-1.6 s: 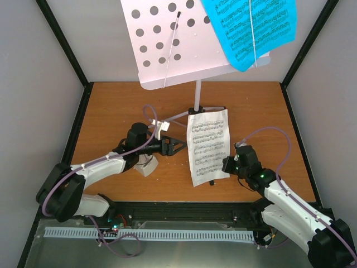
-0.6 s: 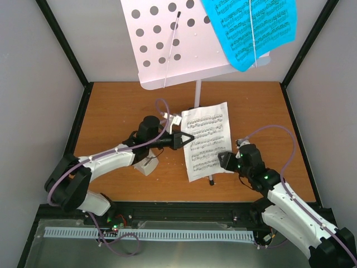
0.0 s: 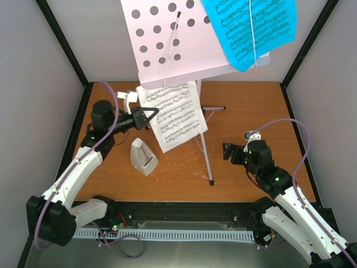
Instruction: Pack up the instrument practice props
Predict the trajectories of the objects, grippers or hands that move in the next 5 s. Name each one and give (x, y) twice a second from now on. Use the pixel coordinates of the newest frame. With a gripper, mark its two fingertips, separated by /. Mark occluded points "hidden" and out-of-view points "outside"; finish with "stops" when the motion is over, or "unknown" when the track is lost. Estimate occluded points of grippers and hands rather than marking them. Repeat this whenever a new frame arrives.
white sheet music: (173, 114) (149, 122) (124, 129) (113, 134) stops
blue sheet music: (251, 27) (251, 27) (251, 27) (251, 27) (251, 27) (251, 27) (251, 27) (265, 31) (269, 36) (240, 37) (240, 37)
pink tripod music stand: (195, 70) (195, 70) (195, 70) (195, 70) (195, 70) (195, 70) (195, 70) (206, 71) (212, 69) (199, 68) (199, 68)
robot's left gripper: (157, 110)/(157, 110) (117, 110)/(117, 110) (108, 132)/(109, 132) (103, 143)/(104, 140) (97, 151)/(104, 135) (85, 129)/(98, 117) (90, 111)/(108, 108) stops
robot's right gripper: (224, 144)/(244, 147) (224, 144)/(244, 147) (223, 144)/(243, 147) (224, 145)/(243, 148) (219, 136)/(237, 136) (196, 113)/(212, 105) (189, 97)/(196, 91) (200, 95)/(203, 93) (204, 91)/(207, 90) (179, 90)/(196, 87) (187, 117)/(209, 110)

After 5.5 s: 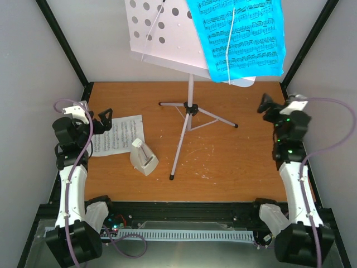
blue sheet music: (240, 37) (240, 37) (240, 37) (240, 37) (240, 37) (240, 37) (240, 37) (264, 37) (316, 44) (330, 67) (288, 102)
robot's left gripper: (93, 112)/(111, 110) (102, 114)/(118, 113) (123, 92)/(137, 99) (179, 74)/(188, 87) (205, 47)/(211, 56) (225, 43)/(229, 50) (230, 45)/(231, 47) (232, 47)/(232, 47) (231, 45)/(232, 47) (225, 45)/(231, 56) (206, 74)/(210, 95)
robot's right gripper: (264, 94)/(285, 102) (290, 72)/(305, 76) (281, 65)/(294, 58) (271, 57)/(278, 54) (264, 51)/(266, 50) (265, 51)/(265, 51) (265, 51)/(265, 51) (277, 51)/(277, 51) (338, 75)/(339, 76) (352, 94)/(353, 94) (305, 118)/(305, 118)

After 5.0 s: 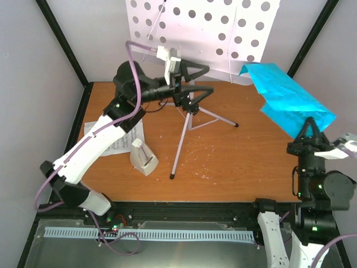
blue sheet music: (291, 100) (246, 116) (226, 129) (219, 133) (188, 126) (168, 125) (186, 122) (195, 121) (197, 120) stops
robot's left gripper: (209, 69)/(213, 90) (174, 117)/(182, 132) (179, 134)/(185, 140) (182, 136)/(186, 141) (158, 128)/(163, 134) (145, 130)/(151, 135) (158, 130)/(164, 130) (168, 122)/(175, 119) (174, 122)/(180, 119) (175, 123)/(183, 120) (180, 121)/(184, 120)
robot's right gripper: (310, 117)/(311, 117) (256, 133)/(256, 133) (235, 136)/(235, 136) (222, 125)/(222, 125) (174, 125)/(174, 125) (175, 139)/(175, 139) (212, 132)/(212, 132) (219, 133)/(219, 133) stops

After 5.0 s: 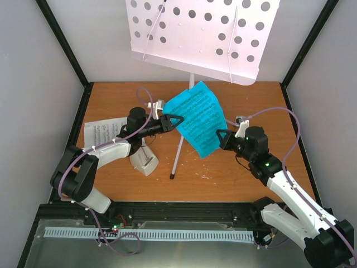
blue sheet music: (197, 118) (197, 114) (139, 94) (123, 128) (121, 134) (119, 135) (123, 136) stops
robot's left gripper: (181, 121)/(184, 120) (177, 113)/(177, 113) (120, 104)/(120, 104) (109, 137)/(109, 136) (100, 146)/(109, 133) (86, 136)/(99, 123) (92, 113)/(108, 108) (132, 104)/(144, 106) (168, 108)/(178, 111) (181, 113)/(188, 115) (185, 118)/(190, 119)
robot's right gripper: (218, 131)/(218, 131) (213, 128)/(225, 130) (217, 126)/(234, 127) (222, 126)/(239, 127) (219, 128)/(236, 128) (218, 126)/(234, 127) (204, 118)/(215, 122) (195, 111)/(204, 116) (194, 108)/(200, 110) (194, 110)/(198, 111) (194, 112)/(197, 113)

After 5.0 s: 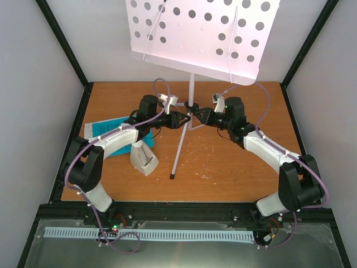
robot's left gripper: (185, 118)/(190, 119) (190, 120)/(192, 121) (191, 121)/(192, 122) (191, 120)/(192, 121) (189, 120)/(193, 122) (177, 111)/(186, 116) (176, 114)/(186, 118) (177, 115)/(186, 119) (177, 116)/(186, 119) stops
robot's right gripper: (194, 112)/(197, 113) (195, 112)/(196, 113) (197, 114)/(198, 113) (197, 113)/(199, 110) (203, 122)/(219, 112) (205, 101)/(214, 107) (199, 100)/(201, 112) (197, 105)/(199, 115) (197, 108)/(198, 115) stops

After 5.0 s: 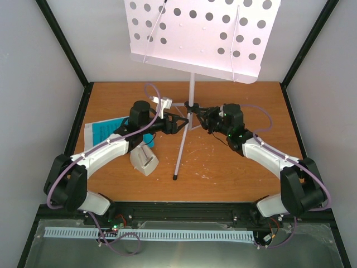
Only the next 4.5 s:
robot's left gripper: (179, 117)/(188, 121) (184, 120)/(191, 122) (183, 121)/(190, 122) (182, 119)/(188, 121) (179, 117)/(187, 120) (182, 122)/(189, 124) (186, 120)/(192, 122) (188, 121)/(193, 123) (190, 123)/(193, 124) (191, 124)/(192, 124)
robot's right gripper: (196, 109)/(197, 114) (196, 110)/(196, 112) (199, 112)/(200, 113) (199, 113)/(200, 112) (201, 116)/(214, 104) (220, 96)/(233, 91) (201, 82)/(204, 71) (194, 76)/(196, 68) (188, 74)/(189, 70) (188, 74)/(189, 71)

